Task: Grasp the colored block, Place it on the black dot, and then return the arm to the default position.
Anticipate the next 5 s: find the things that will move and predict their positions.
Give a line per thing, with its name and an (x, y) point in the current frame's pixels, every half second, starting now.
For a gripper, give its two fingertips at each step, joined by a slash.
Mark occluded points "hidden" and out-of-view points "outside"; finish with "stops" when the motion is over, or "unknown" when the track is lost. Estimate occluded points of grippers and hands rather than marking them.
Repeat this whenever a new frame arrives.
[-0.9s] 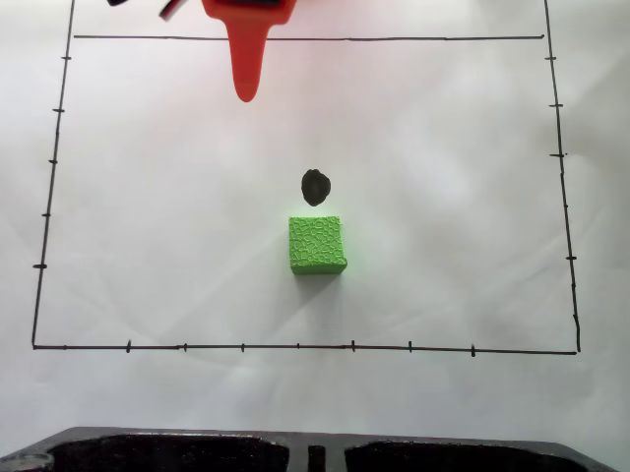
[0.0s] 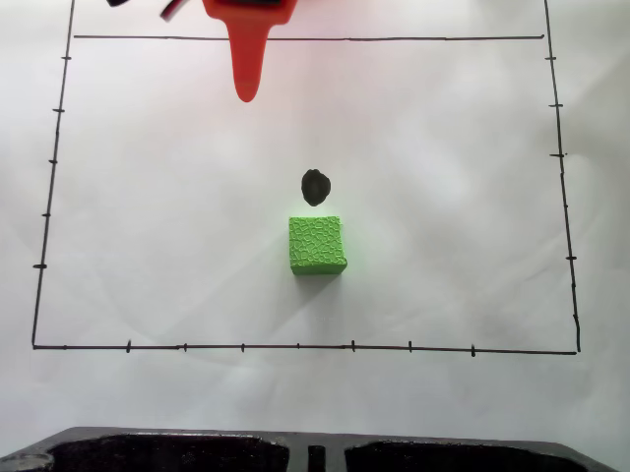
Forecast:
green textured block: (317, 245) (317, 245) (317, 245) (317, 245) (317, 245) (317, 245) (317, 246) (316, 242) (311, 218) (316, 173) (312, 177)
gripper: (246, 106)/(246, 106) (257, 118)/(257, 118) (285, 162)/(283, 169) (308, 198)/(302, 232) (308, 193)/(293, 271) (315, 206)/(302, 283) (320, 217)/(311, 277) (317, 229)/(311, 264) (314, 198)/(309, 234) (314, 152)/(313, 188) (309, 156)/(309, 192)

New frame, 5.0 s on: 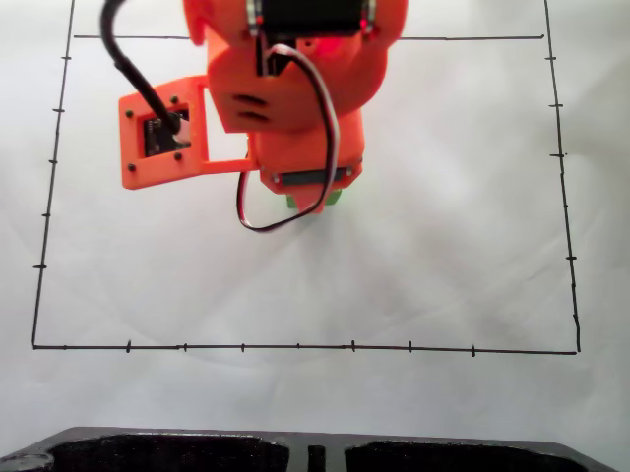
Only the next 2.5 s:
gripper: (309, 156)/(309, 192) (308, 148)/(312, 248) (311, 93)/(330, 214) (292, 43)/(310, 91) (277, 49)/(277, 49) (280, 101)/(280, 101)

